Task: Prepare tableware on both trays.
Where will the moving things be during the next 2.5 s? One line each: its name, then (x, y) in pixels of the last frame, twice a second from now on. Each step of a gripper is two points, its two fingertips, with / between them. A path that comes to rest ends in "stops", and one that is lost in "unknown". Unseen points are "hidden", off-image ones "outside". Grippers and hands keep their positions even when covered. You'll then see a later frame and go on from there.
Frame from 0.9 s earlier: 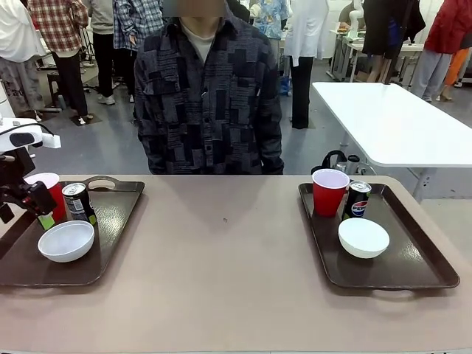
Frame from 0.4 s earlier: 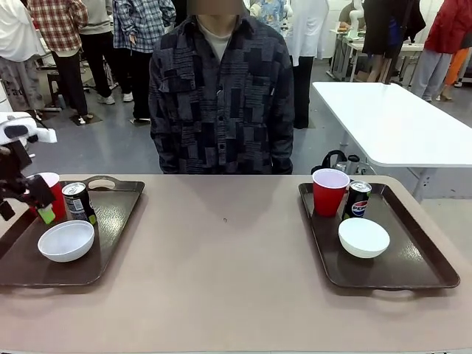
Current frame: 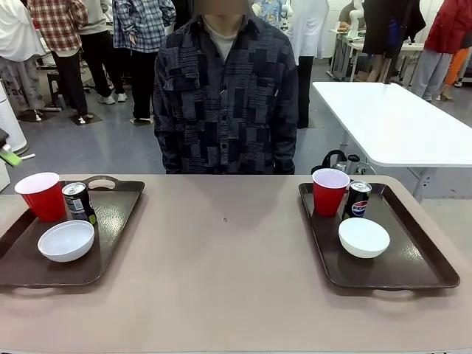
robot's left gripper: (17, 168)/outside outside outside outside outside outside

